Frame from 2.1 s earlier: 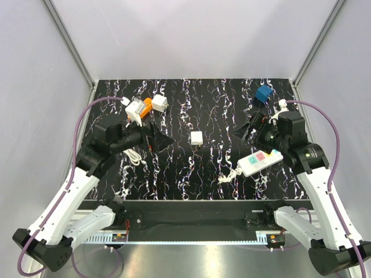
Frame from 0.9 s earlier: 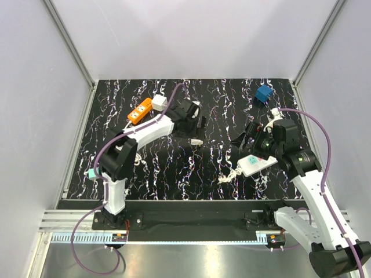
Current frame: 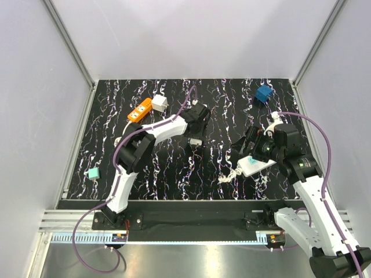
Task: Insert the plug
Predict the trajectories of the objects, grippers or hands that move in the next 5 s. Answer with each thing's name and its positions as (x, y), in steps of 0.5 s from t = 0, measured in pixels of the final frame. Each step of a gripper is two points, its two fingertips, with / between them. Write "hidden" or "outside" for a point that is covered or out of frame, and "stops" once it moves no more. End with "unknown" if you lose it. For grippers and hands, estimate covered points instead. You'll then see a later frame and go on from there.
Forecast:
white charger plug: (196, 139) (204, 150) (198, 167) (198, 164) (197, 168) (197, 172) (198, 173) (200, 169) (206, 157) (209, 150) (207, 152)
robot's left gripper: (194, 137)/(203, 139) (204, 148)/(209, 151) (202, 165)/(201, 168) (203, 163)/(200, 165) (201, 167)/(197, 169) (203, 170)/(199, 173) (207, 172)/(199, 168) (199, 147)/(191, 142) (154, 104)/(169, 99) (120, 122)/(129, 119) (121, 128)/(131, 126)
robot's right gripper: (231, 145)/(247, 151) (226, 127)/(239, 127) (225, 161)/(223, 138) (214, 176)/(207, 152) (206, 175)/(198, 152) (199, 182)/(192, 166) (199, 178)/(196, 173) (198, 171)/(198, 162) (203, 150)/(207, 145) (205, 148)/(210, 143) (203, 151)/(208, 146)

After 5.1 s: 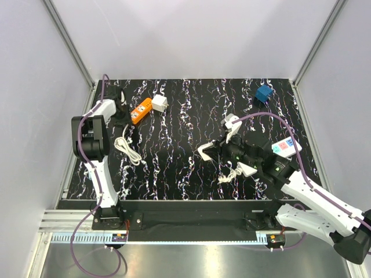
white charger plug: (207, 152) (210, 150) (215, 152) (203, 147) (191, 143) (180, 139) stops
orange power strip: (141, 111) (138, 119) (166, 137) (174, 141) (178, 144) stops
robot's left gripper: (124, 127)/(131, 126) (136, 140)/(136, 140) (158, 157)/(158, 157) (163, 160)/(175, 163) (138, 136)/(154, 130) (140, 144)/(152, 133) (143, 143)/(153, 131) stops
robot's right gripper: (203, 150)/(208, 145) (207, 148)/(212, 144) (211, 149)/(217, 146) (209, 146)/(215, 143) (185, 141)/(189, 135) (174, 140)/(176, 135) (174, 142)/(176, 137) (176, 140)/(178, 135) stops

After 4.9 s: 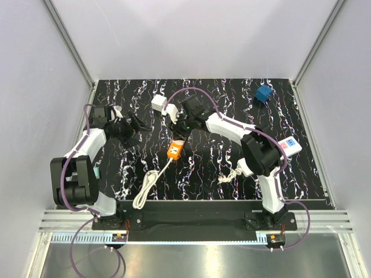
teal plug: (93, 173) (93, 173) (93, 173) (93, 173) (93, 173) (93, 173) (94, 173) (95, 171) (114, 157) (135, 141) (149, 134)
robot's left gripper: (141, 142)/(151, 130) (140, 141)/(150, 129) (137, 141)/(148, 129) (136, 141)/(146, 128) (121, 140)/(133, 126) (86, 170)/(90, 152) (88, 181)/(88, 166) (92, 175)/(92, 169) (103, 153)/(107, 146) (138, 127)/(143, 123) (148, 129)/(153, 126)
robot's right gripper: (175, 139)/(177, 134) (175, 139)/(177, 134) (173, 139)/(176, 134) (173, 138)/(176, 133) (175, 139)/(185, 125) (184, 141)/(196, 126) (184, 146)/(195, 130) (183, 147)/(194, 131) (182, 140)/(196, 129) (171, 143)/(183, 135) (156, 147)/(166, 139)

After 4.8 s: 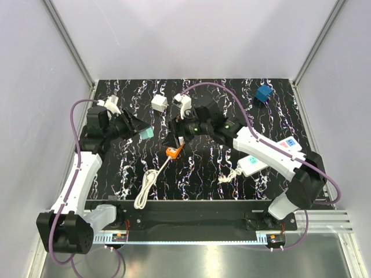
white charger plug: (178, 137) (178, 137) (178, 137) hidden (177, 137) (179, 137) (185, 136) (188, 134) hidden hidden hidden
orange power strip: (177, 143) (177, 143) (177, 143) (177, 143) (177, 143) (179, 144) (184, 142) (188, 140) stops
teal plug: (146, 133) (152, 135) (155, 136) (162, 138) hidden hidden hidden hidden (187, 144) stops
robot's left gripper: (144, 128)/(149, 125) (152, 131)/(157, 128) (155, 132)/(160, 128) (146, 135)/(159, 126) (146, 160)/(148, 159) (162, 167)/(162, 167) (180, 159)/(180, 159) (164, 157)/(179, 149) (134, 146)/(150, 137) (132, 149)/(149, 141) (132, 149)/(149, 141)
robot's right gripper: (162, 144)/(173, 136) (153, 149)/(163, 142) (154, 142)/(160, 138) (161, 142)/(166, 141) (181, 153)/(186, 152) (185, 150)/(191, 150) (193, 146)/(199, 145) (193, 137)/(198, 138) (187, 140)/(192, 141) (182, 144)/(187, 146) (182, 144)/(187, 146)

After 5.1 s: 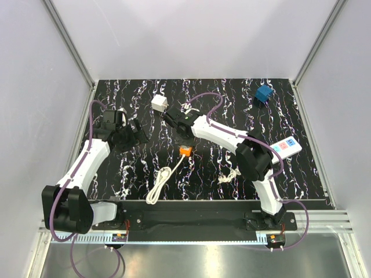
orange power strip: (188, 140) (188, 140) (188, 140) (188, 140) (188, 140) (188, 140) (185, 131) (189, 111) stops
teal plug: (185, 145) (185, 146) (184, 147) (184, 147) (183, 146) (183, 145) (182, 136) (187, 115) stops
robot's left gripper: (132, 149)/(149, 141) (131, 148)/(148, 141) (130, 148)/(147, 140) (129, 148)/(146, 140) (128, 148)/(145, 140) (127, 148)/(144, 140) (123, 145)/(140, 137) stops
robot's right gripper: (182, 144)/(187, 146) (181, 145)/(187, 146) (181, 146)/(186, 148) (181, 147)/(186, 148) (181, 147)/(186, 148) (180, 147)/(186, 148) (179, 136)/(184, 137) (184, 114)/(191, 115) (182, 108)/(197, 108) (189, 103)/(189, 103) (186, 110)/(186, 110)

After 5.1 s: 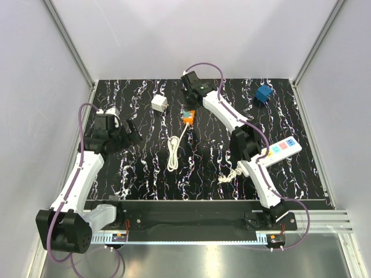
white power strip with colored sockets: (270, 156) (270, 156) (270, 156) (270, 156) (270, 156) (271, 159) (273, 162) (263, 156) (248, 147) (231, 140) (220, 135)
robot's left gripper: (124, 146)/(142, 139) (159, 149)/(177, 151) (166, 141)/(184, 145) (159, 142)/(177, 147) (154, 139)/(173, 144) (151, 139)/(171, 144) (151, 139)/(171, 143) (151, 139)/(171, 143) (150, 138)/(170, 142) (147, 138)/(167, 141) (147, 138)/(167, 141)
robot's right gripper: (186, 109)/(187, 109) (226, 120)/(243, 129) (268, 141)/(280, 156) (269, 143)/(279, 156) (253, 139)/(261, 146) (265, 137)/(277, 150) (276, 149)/(287, 165) (273, 150)/(282, 162) (238, 133)/(250, 142) (212, 127)/(226, 132) (214, 123)/(229, 125)

